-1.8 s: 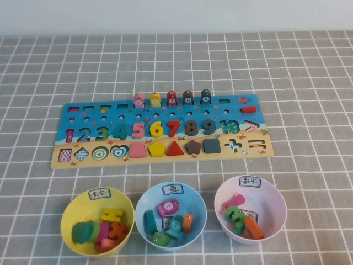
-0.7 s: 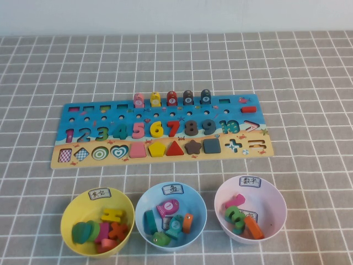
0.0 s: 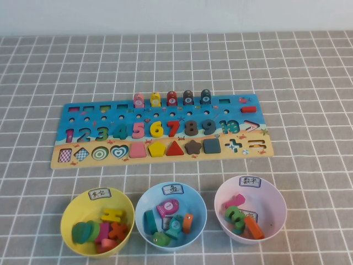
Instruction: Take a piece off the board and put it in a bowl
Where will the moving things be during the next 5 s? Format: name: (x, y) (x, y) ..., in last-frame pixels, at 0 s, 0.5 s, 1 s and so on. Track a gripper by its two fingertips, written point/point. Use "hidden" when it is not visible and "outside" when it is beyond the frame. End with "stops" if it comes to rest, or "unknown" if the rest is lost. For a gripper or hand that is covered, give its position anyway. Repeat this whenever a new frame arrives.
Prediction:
robot's right gripper: outside (334, 176)/(334, 176) (277, 127)/(277, 127) (249, 111)/(253, 111) (239, 97)/(257, 97) (241, 109)/(259, 108) (242, 115)/(260, 113) (243, 114)/(260, 112) (242, 109)/(259, 108) stops

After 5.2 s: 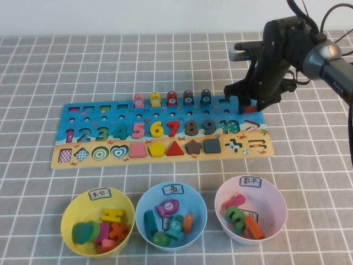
red minus-sign block: (249, 109) (249, 109) (249, 109) (250, 112) (253, 103) (257, 85) (260, 68) (265, 106) (268, 177) (252, 203) (200, 212)
robot's right gripper: (242, 109)/(257, 108) (243, 109)/(256, 108) (243, 109)/(256, 108) (244, 111)/(257, 110) (243, 101)/(257, 100) (244, 93)/(257, 92) (248, 57)/(264, 57) (257, 102)/(275, 100) (259, 172)/(277, 168) (249, 205)/(268, 201) (195, 214)/(212, 210)

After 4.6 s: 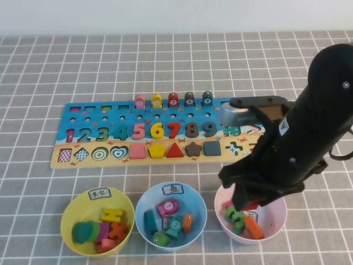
red minus-sign block: (248, 206) (188, 213) (128, 221) (113, 219) (111, 220) (112, 227) (114, 229) stops
robot's right gripper: (241, 203)/(259, 200) (175, 216)/(191, 211) (109, 223)/(124, 210) (110, 226)/(125, 215) (100, 220)/(117, 210) (101, 229)/(117, 219) (95, 232)/(119, 218) (90, 214)/(101, 206) (97, 199)/(98, 198) (144, 205)/(144, 205) (184, 207)/(184, 207)

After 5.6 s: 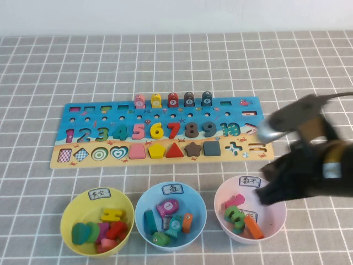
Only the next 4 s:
robot's right gripper: (264, 174)/(264, 174) outside outside outside outside outside outside stops

